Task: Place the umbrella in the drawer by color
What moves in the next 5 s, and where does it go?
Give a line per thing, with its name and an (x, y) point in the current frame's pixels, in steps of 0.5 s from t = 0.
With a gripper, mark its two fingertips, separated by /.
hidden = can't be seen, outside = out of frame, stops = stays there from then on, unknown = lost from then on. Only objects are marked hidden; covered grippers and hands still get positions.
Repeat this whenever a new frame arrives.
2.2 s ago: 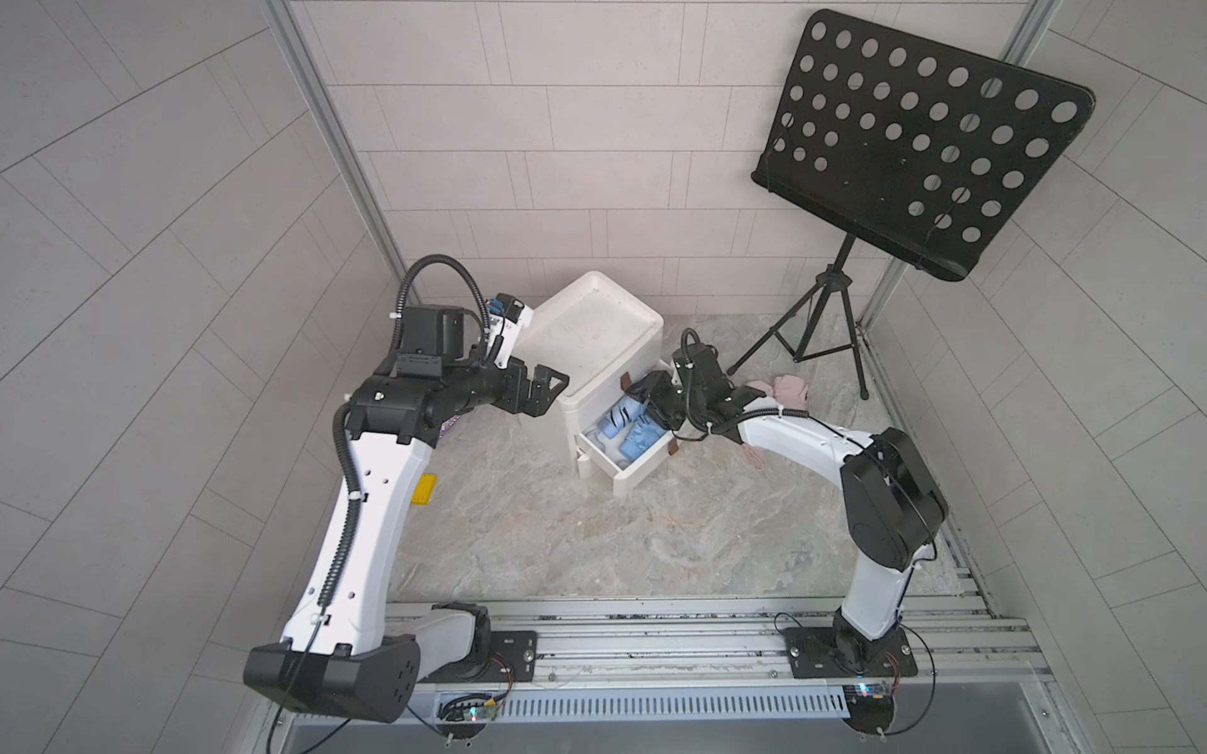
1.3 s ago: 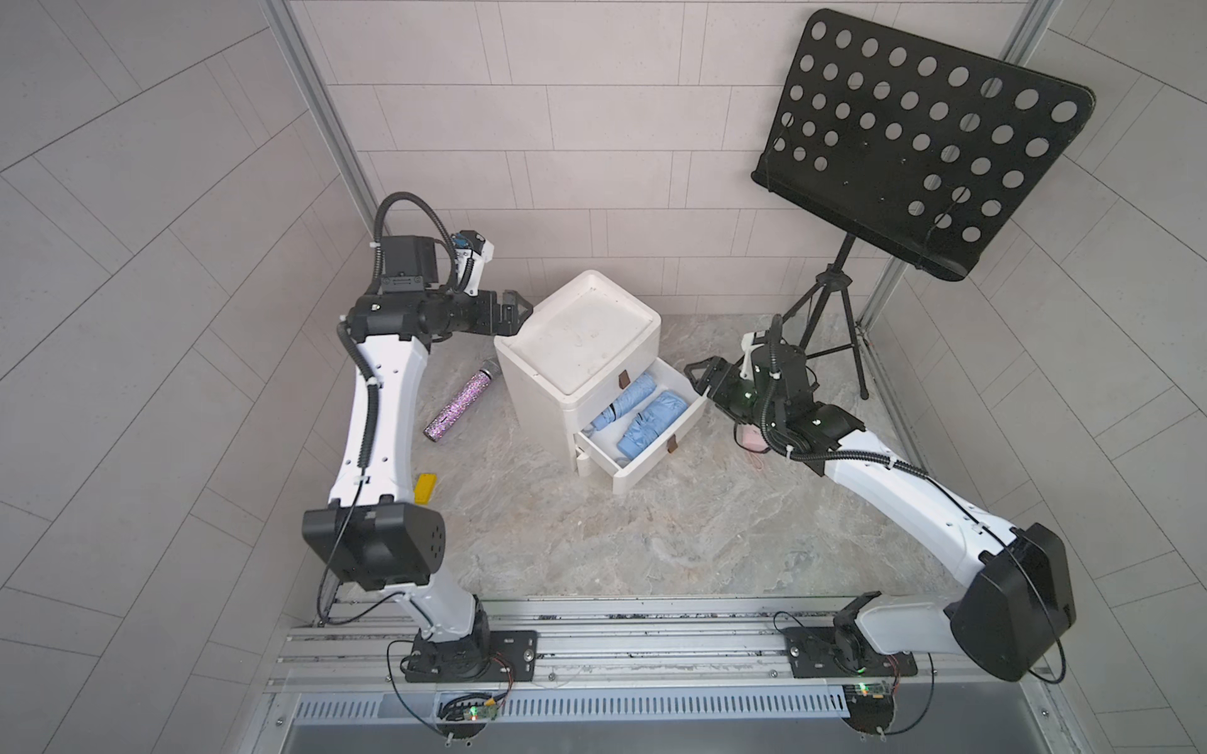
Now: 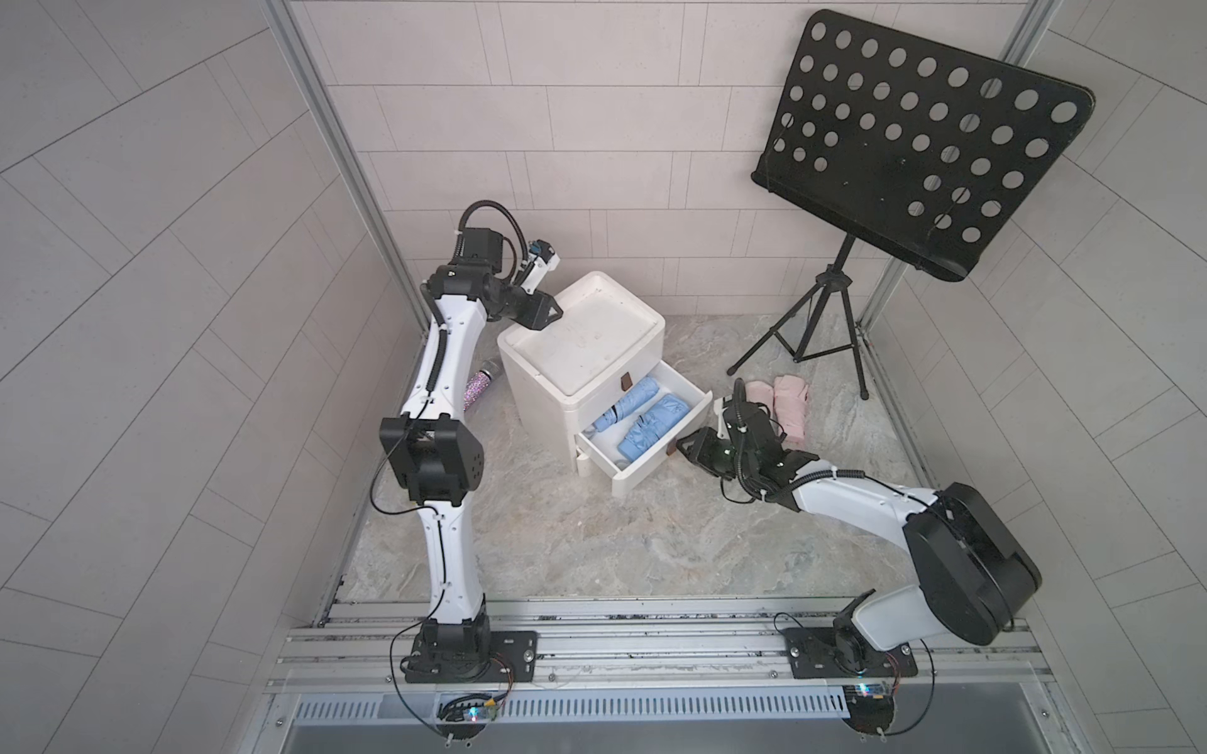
white drawer with brown tab: (639, 424) (634, 417) (628, 409) (628, 409) (628, 405) (630, 408) (624, 400) (609, 394) (592, 385) stops
wide blue folded umbrella: (653, 426) (648, 420) (643, 415) (643, 415) (645, 409) (648, 411) (645, 402) (634, 394) hidden hidden hidden
right gripper: (675, 443)/(681, 451) (670, 436)/(676, 444) (666, 430)/(671, 437) (673, 424)/(679, 432) (671, 417)/(677, 424) (688, 407)/(693, 415) (681, 388)/(685, 396) (660, 381)/(666, 388) (637, 371)/(643, 379) (634, 385)/(639, 392) (637, 399)/(643, 410)

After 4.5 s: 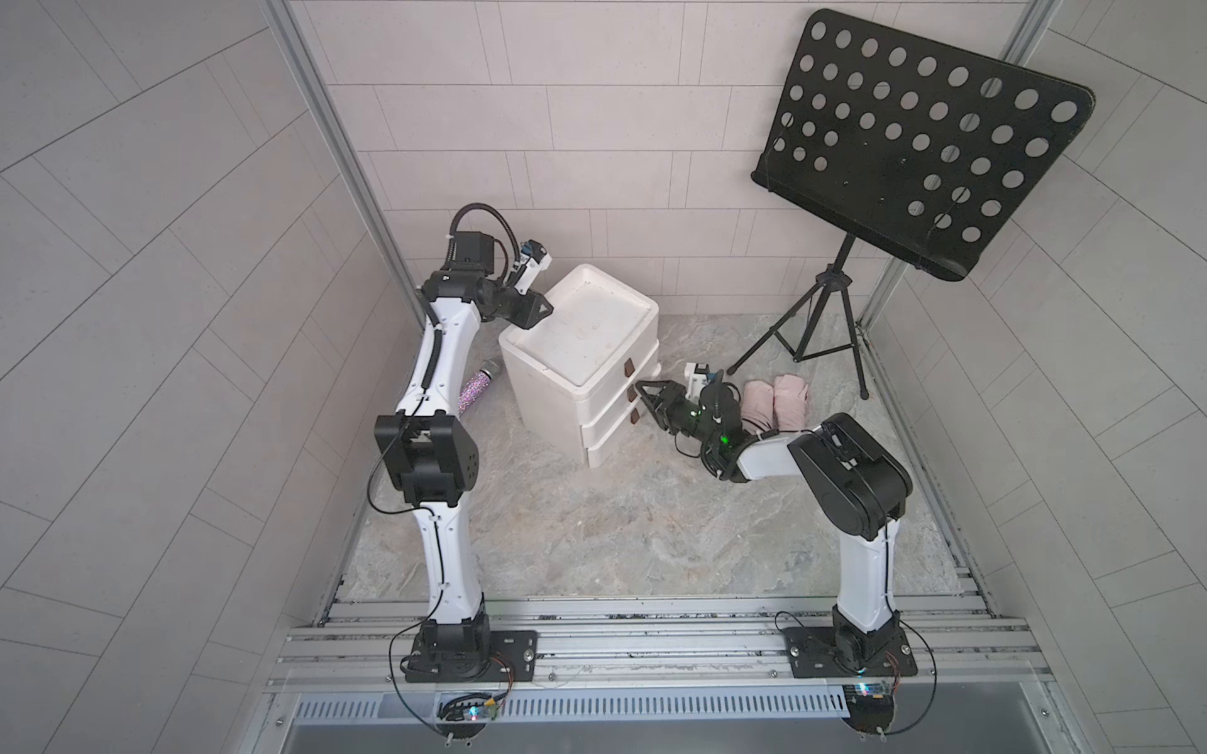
white drawer with brown tab: (598, 403) (599, 404) (599, 405) (596, 403) (594, 402) (603, 407) (625, 420) (639, 428) stops
left gripper: (554, 307)/(547, 315) (557, 308)/(549, 316) (558, 309)/(551, 317) (558, 309)/(551, 317) (558, 309)/(551, 317) (558, 309)/(551, 317) (559, 309)/(552, 317) (561, 310)/(554, 318) (564, 312)/(556, 320) (556, 315)/(549, 323) (562, 338)/(555, 347)
right gripper: (634, 385)/(639, 392) (637, 399)/(643, 410) (637, 410)/(644, 423) (631, 409)/(637, 419) (631, 413)/(636, 420) (643, 419)/(647, 425) (665, 434)/(669, 439) (683, 440)/(688, 447) (695, 438)/(702, 448) (720, 414)/(734, 423) (742, 393)/(763, 400)

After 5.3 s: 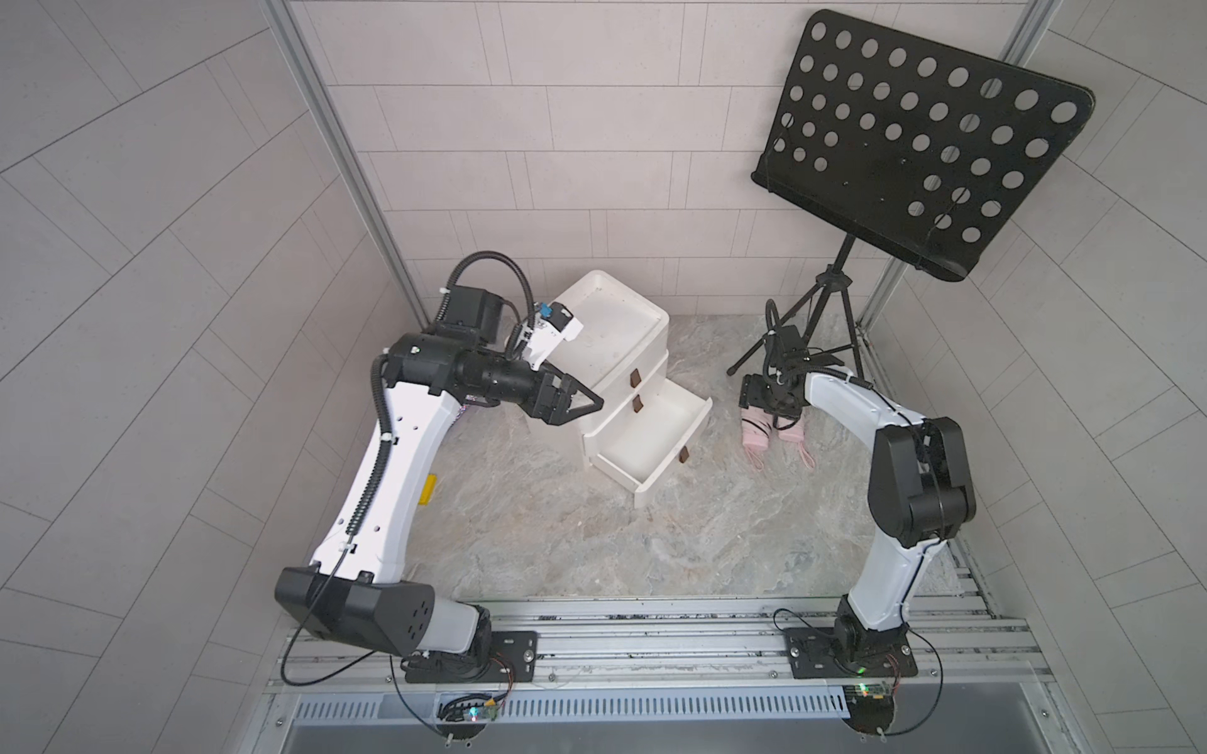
pink umbrella with black band: (756, 415) (756, 415) (756, 415) (756, 428) (728, 414) (686, 409) (657, 414) (650, 422) stops
left gripper: (603, 402)/(596, 409) (621, 435)/(613, 441) (626, 443)/(617, 451) (622, 439)/(613, 447) (614, 432)/(605, 441) (608, 430)/(599, 439) (606, 428)/(596, 438) (604, 426)/(594, 436) (605, 426)/(595, 435) (614, 431)/(605, 439) (641, 445)/(631, 452)
right gripper: (739, 402)/(768, 407) (737, 409)/(771, 418) (741, 413)/(769, 420) (743, 422)/(768, 432) (713, 407)/(733, 418) (672, 399)/(687, 411) (645, 404)/(660, 417) (640, 411)/(656, 428) (645, 397)/(662, 415) (679, 383)/(698, 398) (742, 386)/(767, 396)

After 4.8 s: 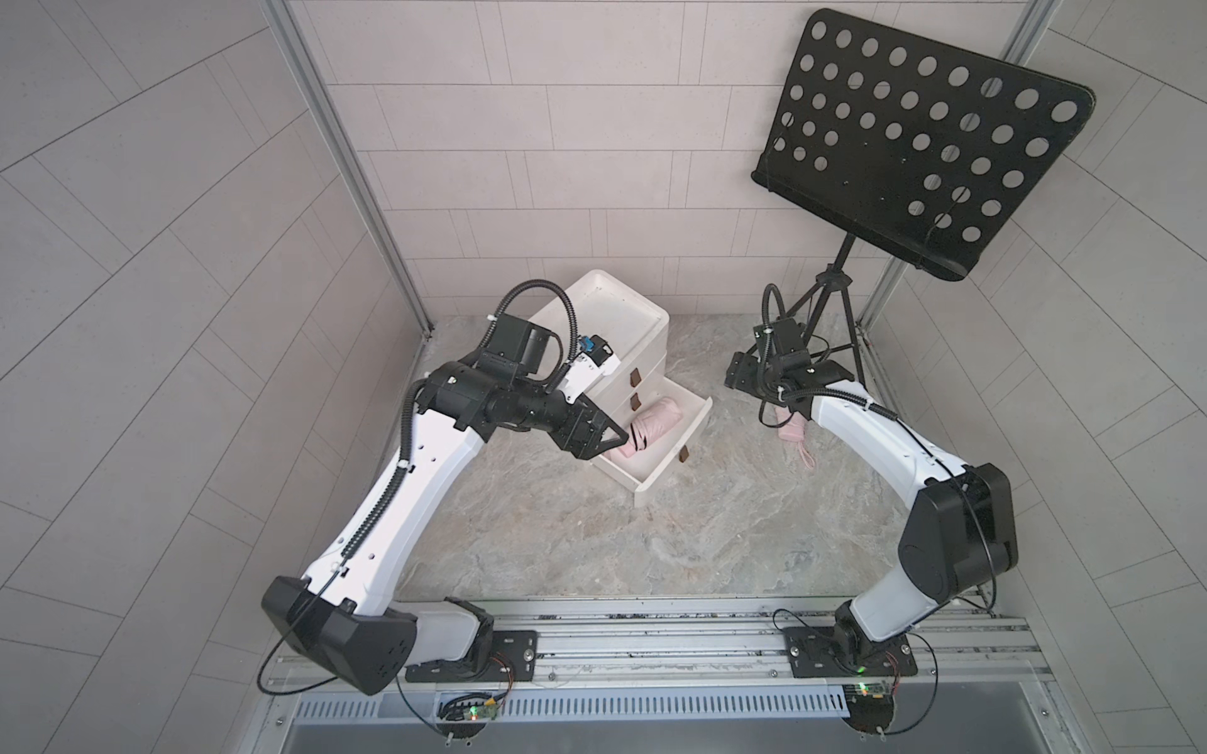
pink folded umbrella: (790, 409) (790, 409) (790, 409) (789, 409) (770, 411) (715, 407) (662, 386) (641, 364) (622, 359) stops
left gripper: (628, 437)/(619, 445) (660, 456)/(649, 464) (659, 457)/(648, 465) (658, 458)/(647, 466) (654, 451)/(642, 460) (645, 425)/(630, 440) (642, 401)/(625, 420) (645, 399)/(626, 417) (639, 394)/(621, 410) (620, 385)/(607, 397) (623, 383)/(613, 392)
right gripper: (724, 381)/(747, 390) (768, 394)/(798, 405) (764, 390)/(802, 403) (765, 392)/(803, 405) (754, 400)/(782, 410) (699, 394)/(720, 403) (645, 369)/(660, 382) (625, 352)/(641, 366) (623, 350)/(639, 365) (647, 340)/(662, 357) (647, 352)/(660, 363)

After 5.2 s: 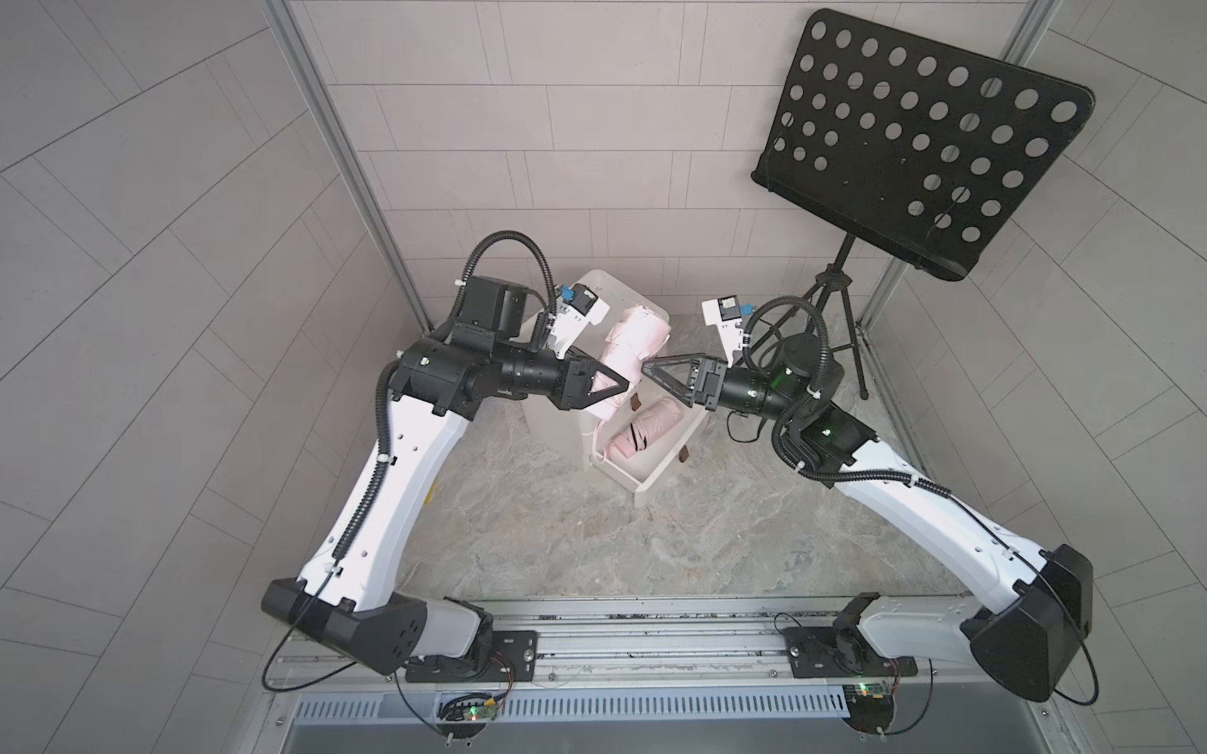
pink folded umbrella: (626, 362) (634, 364) (634, 362) (634, 366) (702, 341) (698, 366) (688, 393) (663, 416) (658, 434) stops
left gripper: (630, 385)/(621, 392) (639, 388)/(630, 394) (639, 385)/(630, 392) (643, 386)/(632, 394) (626, 385)/(615, 396) (610, 397)/(599, 408) (598, 407)/(586, 418) stops
right gripper: (641, 364)/(653, 369) (630, 358)/(643, 366) (630, 351)/(641, 358) (630, 354)/(641, 362) (696, 332)/(707, 341) (695, 356)/(706, 365) (686, 382)/(697, 391) (663, 403)/(675, 414) (658, 418)/(672, 429) (651, 418)/(671, 437) (660, 409)/(679, 426)

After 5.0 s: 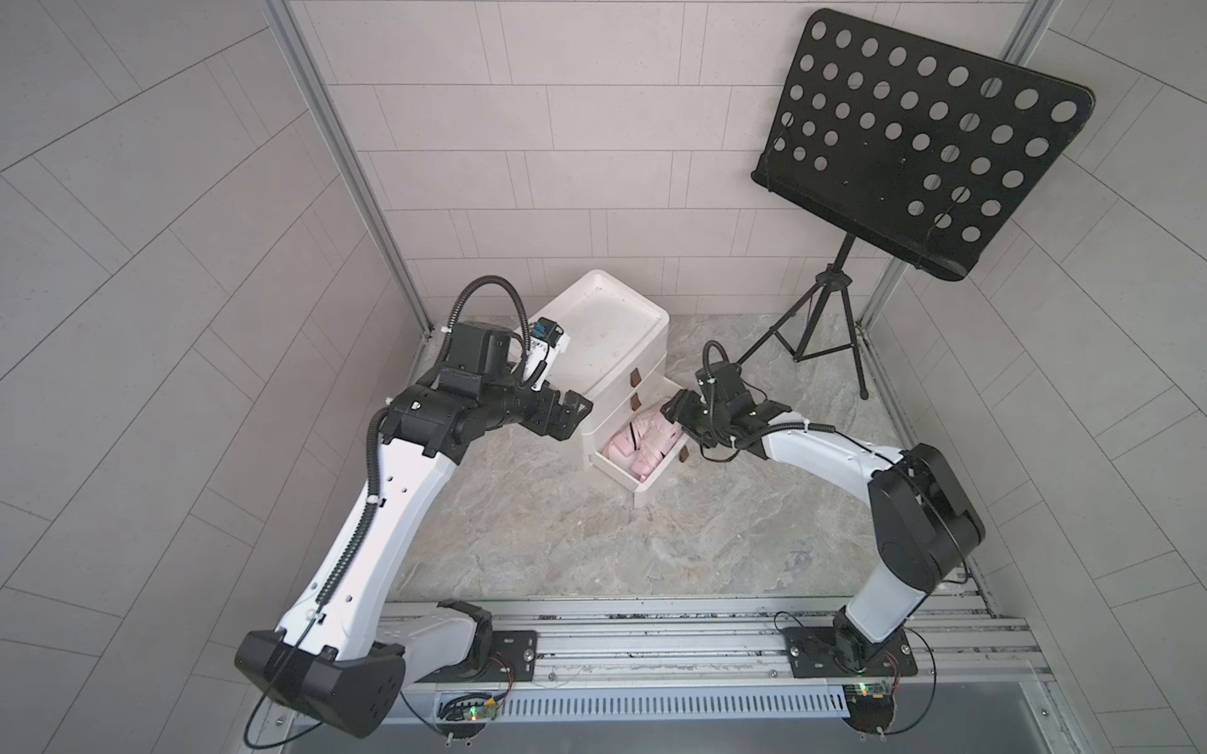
white drawer with brown tab: (645, 432) (645, 432) (645, 432) (645, 432) (645, 432) (645, 432) (645, 432) (645, 432) (643, 430) (634, 425) (610, 410)
left gripper: (594, 402)/(583, 415) (594, 403)/(583, 417) (592, 403)/(581, 417) (581, 395)/(570, 409) (568, 356)/(557, 369) (562, 318)/(553, 330) (578, 320)/(569, 331) (576, 320)/(567, 329) (566, 315)/(557, 324) stops
right gripper: (660, 409)/(679, 426) (668, 377)/(679, 388) (658, 415)/(668, 424) (661, 415)/(670, 423) (677, 406)/(686, 416) (699, 416)/(706, 427) (706, 443)/(714, 454) (702, 454)/(709, 464) (690, 451)/(697, 460) (674, 438)/(681, 447) (649, 423)/(657, 431)

